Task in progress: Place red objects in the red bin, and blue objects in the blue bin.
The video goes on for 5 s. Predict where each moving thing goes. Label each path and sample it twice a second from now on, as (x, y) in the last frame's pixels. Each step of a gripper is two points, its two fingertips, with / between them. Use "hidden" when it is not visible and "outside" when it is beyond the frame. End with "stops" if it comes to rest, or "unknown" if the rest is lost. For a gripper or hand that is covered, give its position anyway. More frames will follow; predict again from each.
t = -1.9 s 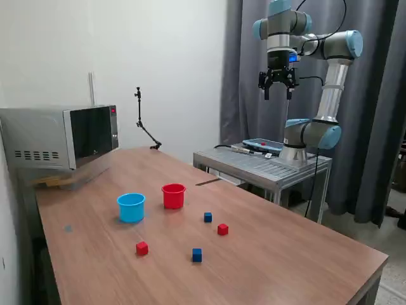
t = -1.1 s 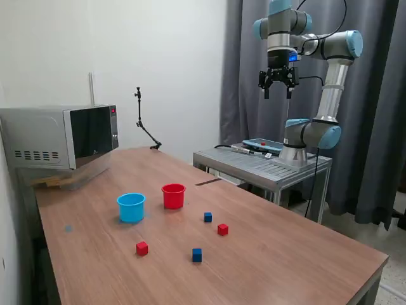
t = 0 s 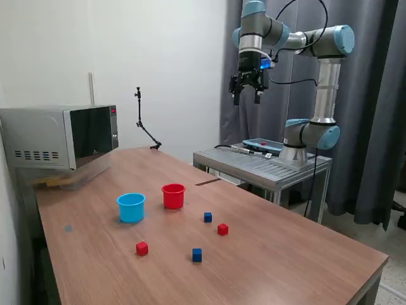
gripper: (238, 105)/(257, 103) (216, 138)/(228, 141) (206, 165)/(211, 173) (202, 184)/(205, 193) (205, 193)/(205, 203) (214, 201)/(216, 211) (212, 203)/(217, 213) (209, 204)/(214, 215) (203, 212)/(208, 223) (204, 214)/(209, 225) (205, 214)/(210, 226)

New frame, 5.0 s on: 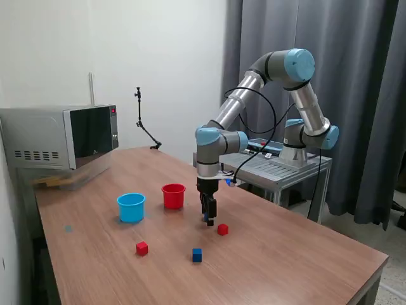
blue cube: (208, 217) (208, 217) (208, 217) (207, 217) (206, 213) (196, 196) (179, 180) (151, 165) (134, 166) (133, 179) (129, 184)
gripper: (205, 214)/(210, 226) (206, 213)/(211, 224) (205, 212)/(210, 223) (203, 216)/(203, 216) (202, 215)/(202, 215) (196, 198)/(196, 198) (177, 180)/(177, 180) (146, 163)/(146, 163) (129, 164)/(129, 164) (128, 177)/(128, 177) (124, 182)/(124, 182)

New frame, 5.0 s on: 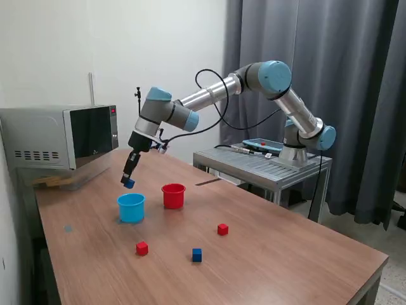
gripper: (124, 182)/(124, 182) (126, 186)/(126, 186) (129, 180)/(125, 187) (132, 183)/(130, 190) (147, 190)/(152, 198) (166, 184)/(178, 189) (180, 183)/(196, 186) (182, 199)/(200, 204) (182, 213)/(200, 220) (194, 226)/(214, 234) (199, 227)/(214, 239)

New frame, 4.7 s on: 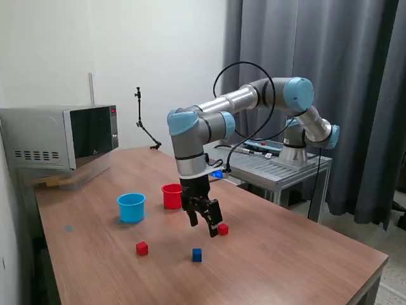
gripper: (196, 226)/(214, 236) (200, 229)/(214, 242) (200, 234)/(209, 249) (205, 240)/(213, 258) (202, 240)/(207, 258) (198, 241)/(203, 259) (196, 242)/(199, 259) (195, 242)/(199, 259) (195, 242)/(200, 260) (197, 255)/(197, 255) (197, 255)/(197, 255)

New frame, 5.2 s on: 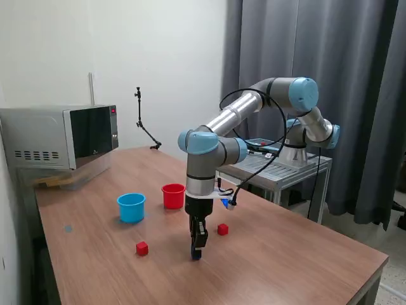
blue cube: (196, 253) (179, 222) (162, 203) (147, 190) (140, 187) (134, 187) (131, 187) (132, 189) hidden hidden hidden
gripper: (196, 253)/(196, 253) (180, 222)/(180, 222) (163, 205)/(163, 205) (147, 190)/(147, 190) (134, 182)/(134, 182) (128, 182)/(128, 182) (130, 188)/(130, 188) (132, 191)/(132, 191) (135, 186)/(133, 193) (143, 186)/(142, 194) (159, 184)/(162, 192)

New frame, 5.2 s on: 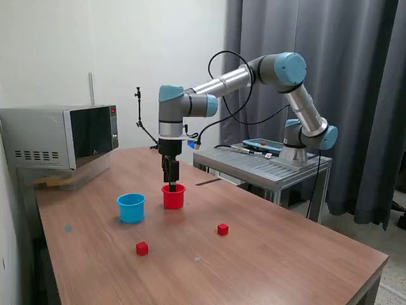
gripper: (167, 183)/(172, 192) (182, 183)/(189, 192) (191, 187)/(200, 196) (199, 192)/(211, 202) (219, 206)/(235, 217) (234, 206)/(251, 217) (230, 206)/(245, 216) (221, 209)/(235, 220) (218, 218)/(232, 229) (214, 223)/(228, 235) (213, 224)/(227, 236)

